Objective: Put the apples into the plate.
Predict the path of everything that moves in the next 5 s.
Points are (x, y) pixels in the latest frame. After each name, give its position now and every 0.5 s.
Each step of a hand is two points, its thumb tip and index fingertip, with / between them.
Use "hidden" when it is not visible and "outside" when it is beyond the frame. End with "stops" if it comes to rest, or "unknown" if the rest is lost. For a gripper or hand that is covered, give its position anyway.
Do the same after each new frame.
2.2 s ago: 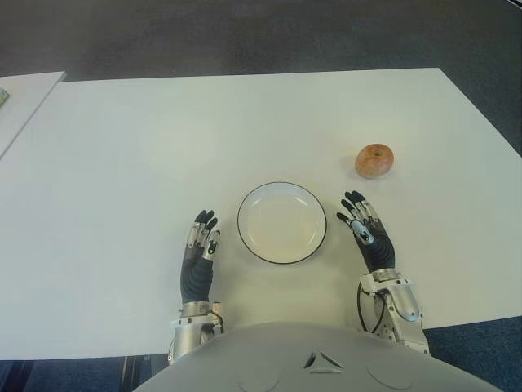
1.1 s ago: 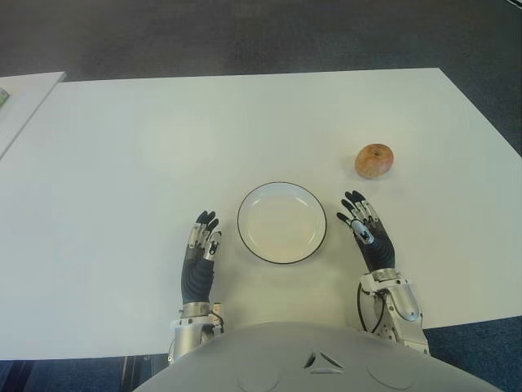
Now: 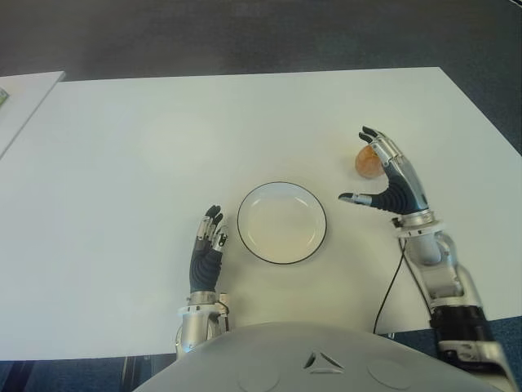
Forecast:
right robot hand: (338, 197)/(362, 128) (344, 181)/(358, 127) (348, 170)/(362, 125) (355, 167)/(370, 127) (361, 168)/(376, 130) (362, 169)/(380, 134) (356, 170)/(374, 135) (353, 169)/(371, 135) (346, 172)/(361, 142) (345, 177)/(359, 151) (345, 179)/(358, 155)

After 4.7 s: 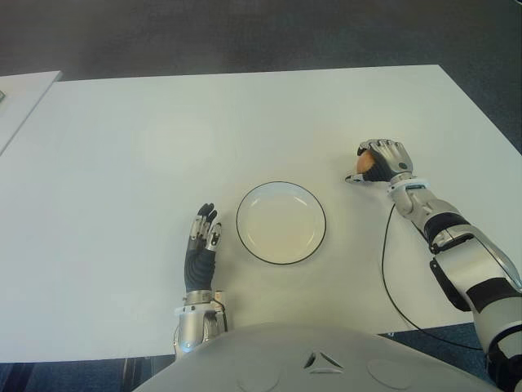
red-yellow apple: (375, 163) (376, 163) (377, 162) (372, 147) (356, 140) (330, 155) (306, 173) (294, 194) (289, 209) (288, 216) (287, 218)
right robot hand: (345, 180)/(358, 154) (346, 179)/(359, 155) (346, 178)/(360, 154) (341, 164)/(355, 137) (327, 160)/(339, 130) (305, 180)/(311, 145) (285, 202)/(285, 163) (278, 225)/(272, 185) (281, 243)/(266, 206) (285, 252)/(266, 217) (284, 255)/(264, 220)

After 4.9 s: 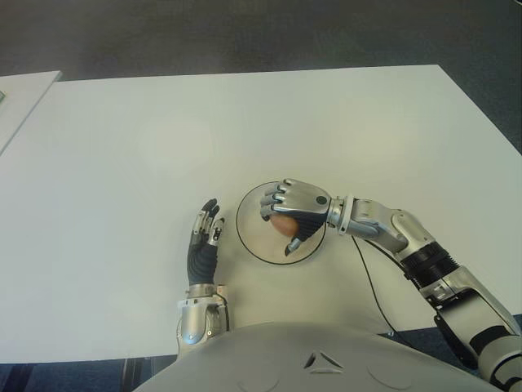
red-yellow apple: (287, 217) (285, 219) (297, 220) (304, 219) (300, 216) (292, 220) (283, 220) (278, 223) stops
left robot hand: (223, 218)/(211, 200) (222, 219)/(209, 199) (220, 218)/(206, 199) (219, 218)/(205, 198) (218, 218)/(204, 199) (214, 217)/(200, 199) stops
right robot hand: (285, 254)/(265, 220) (279, 258)/(261, 220) (278, 256)/(250, 210) (278, 253)/(245, 203) (279, 236)/(251, 186) (298, 175)/(286, 133) (368, 154)/(353, 139) (376, 159)/(359, 149) (373, 179)/(360, 165) (366, 190)/(358, 169) (362, 196)/(356, 173)

